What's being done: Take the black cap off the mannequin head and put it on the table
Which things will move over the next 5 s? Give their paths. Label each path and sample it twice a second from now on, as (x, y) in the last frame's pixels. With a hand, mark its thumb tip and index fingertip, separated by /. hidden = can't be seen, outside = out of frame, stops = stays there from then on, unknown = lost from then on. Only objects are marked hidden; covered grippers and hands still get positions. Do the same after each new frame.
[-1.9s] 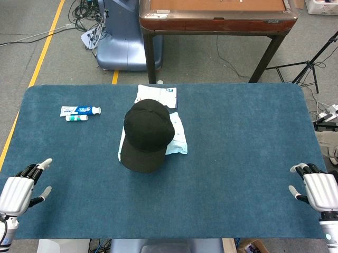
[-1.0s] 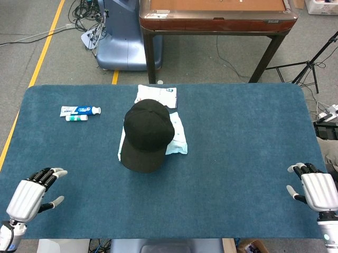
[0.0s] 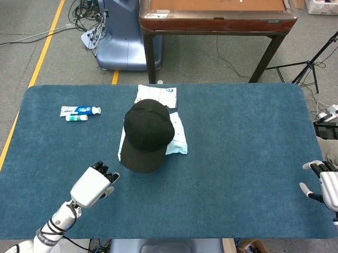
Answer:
left robot hand: (112, 188)/(118, 177) (126, 180)/(133, 168) (131, 177)/(139, 166) (136, 175)/(144, 165) (140, 173)/(147, 162) (141, 173)/(149, 159) (144, 174)/(151, 161) (146, 174)/(155, 159) (146, 172)/(156, 155) (147, 171)/(157, 154) (149, 170)/(158, 154)

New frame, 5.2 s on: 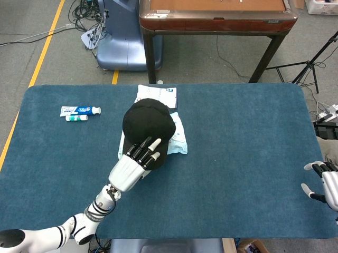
black baseball cap: (148, 134) (149, 133) (149, 133) (148, 132) (148, 131) (150, 126) (151, 121) (151, 116) (152, 109) (153, 99) (140, 90)
left robot hand: (149, 169)/(158, 154) (149, 168)/(156, 158) (149, 167)/(153, 160) (147, 165)/(151, 160) (147, 162)/(150, 157) (148, 156)/(152, 149) (149, 147)/(154, 138) (151, 138)/(155, 129) (155, 127)/(160, 118) (156, 112)/(161, 101) (138, 96)/(140, 84)

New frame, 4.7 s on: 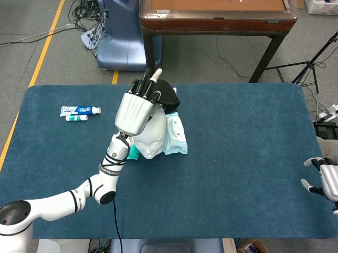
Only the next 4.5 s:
black baseball cap: (154, 95) (131, 87) (101, 95) (76, 102) (73, 120) (72, 133) (68, 149) (69, 158) (72, 165) (72, 165)
left robot hand: (155, 104)/(160, 94) (126, 90)/(126, 78) (93, 100)/(92, 91) (65, 111)/(63, 104) (66, 136)/(67, 129) (67, 155)/(70, 149) (61, 173)/(64, 168) (55, 182)/(58, 171) (50, 188)/(54, 172) (51, 194)/(50, 173)
right robot hand: (302, 180)/(305, 164) (301, 180)/(303, 165) (297, 182)/(299, 166) (294, 183)/(295, 168) (293, 183)/(294, 168) (292, 184)/(294, 169) (292, 184)/(294, 169) (292, 184)/(294, 169) (292, 184)/(294, 169) (296, 183)/(298, 168)

